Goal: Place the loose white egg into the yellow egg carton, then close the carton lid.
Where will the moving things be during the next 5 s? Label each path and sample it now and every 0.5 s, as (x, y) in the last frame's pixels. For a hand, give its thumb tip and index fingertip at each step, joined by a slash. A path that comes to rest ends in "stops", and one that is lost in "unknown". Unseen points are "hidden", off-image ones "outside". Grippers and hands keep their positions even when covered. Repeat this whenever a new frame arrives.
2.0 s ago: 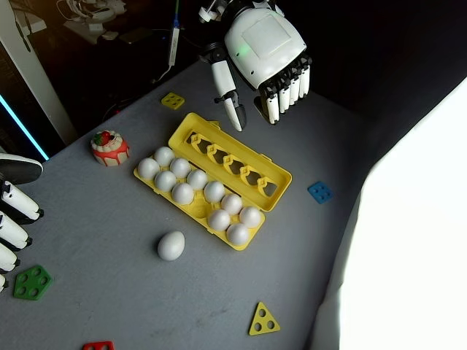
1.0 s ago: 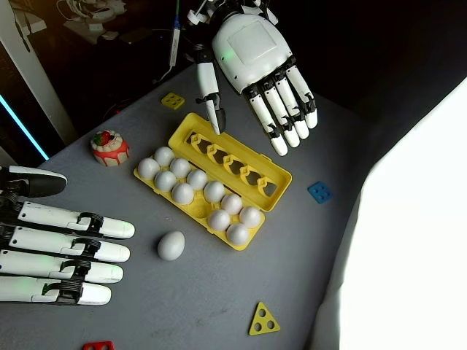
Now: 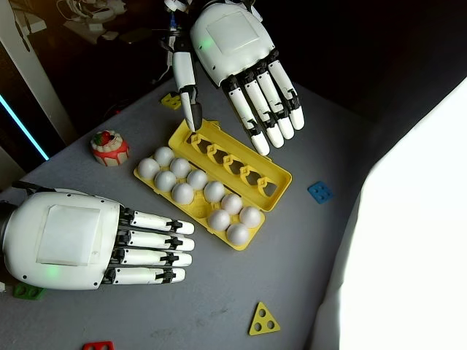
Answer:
white egg: hidden hidden hidden (171, 246) (171, 246) (171, 245) (172, 243) (173, 236) (187, 218) (207, 185) (210, 186)
left robot hand: (130, 215)/(194, 228) (147, 218)/(205, 231) (161, 223)/(214, 237) (164, 237)/(212, 250) (162, 238)/(210, 251) (161, 240)/(208, 253) (161, 241)/(196, 254) (163, 233)/(199, 246) (177, 216)/(214, 230) (196, 184)/(233, 195) (201, 184)/(236, 197)
right robot hand: (195, 131)/(265, 155) (200, 131)/(270, 154) (204, 131)/(275, 153) (207, 129)/(279, 152) (206, 131)/(275, 152) (199, 133)/(260, 154) (193, 136)/(249, 157) (202, 133)/(257, 153) (208, 131)/(264, 151) (212, 131)/(267, 150) (212, 131)/(268, 150)

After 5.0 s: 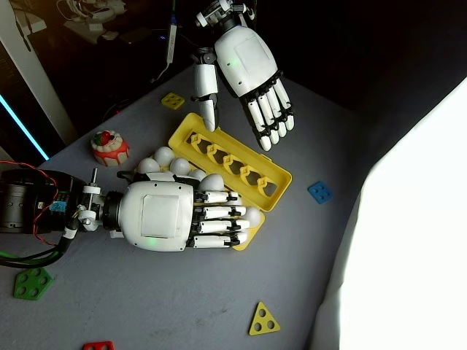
white egg: (210, 186) (208, 187) (208, 187) hidden hidden (200, 207) stops
left robot hand: (201, 184)/(236, 197) (198, 183)/(231, 198) (199, 180)/(234, 199) (201, 172)/(242, 201) (198, 166)/(249, 203) (181, 202)/(244, 254) (129, 226)/(189, 295) (67, 268)/(124, 343) (50, 275)/(109, 345) (50, 264)/(110, 330) (50, 258)/(113, 325)
right robot hand: (212, 131)/(268, 150) (213, 131)/(269, 150) (214, 131)/(269, 150) (213, 131)/(269, 149) (212, 131)/(268, 150) (240, 131)/(288, 144) (260, 131)/(289, 141) (255, 137)/(270, 147) (245, 145)/(258, 156) (239, 149)/(252, 157) (234, 152)/(251, 158)

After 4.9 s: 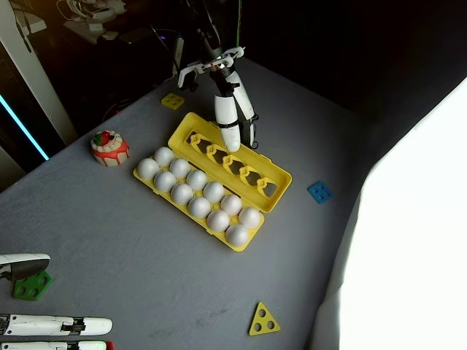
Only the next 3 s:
yellow egg carton: (212, 182) (208, 187) (200, 195) (198, 197) stops
left robot hand: (50, 258)/(112, 325) (51, 257)/(113, 324) (50, 256)/(112, 324) (50, 256)/(112, 323) (50, 256)/(113, 322) (50, 256)/(112, 322) (52, 257)/(80, 320)
right robot hand: (233, 152)/(249, 157) (222, 151)/(247, 166) (162, 149)/(201, 176) (149, 153)/(189, 179) (136, 156)/(177, 182) (172, 149)/(222, 175) (221, 137)/(249, 145)

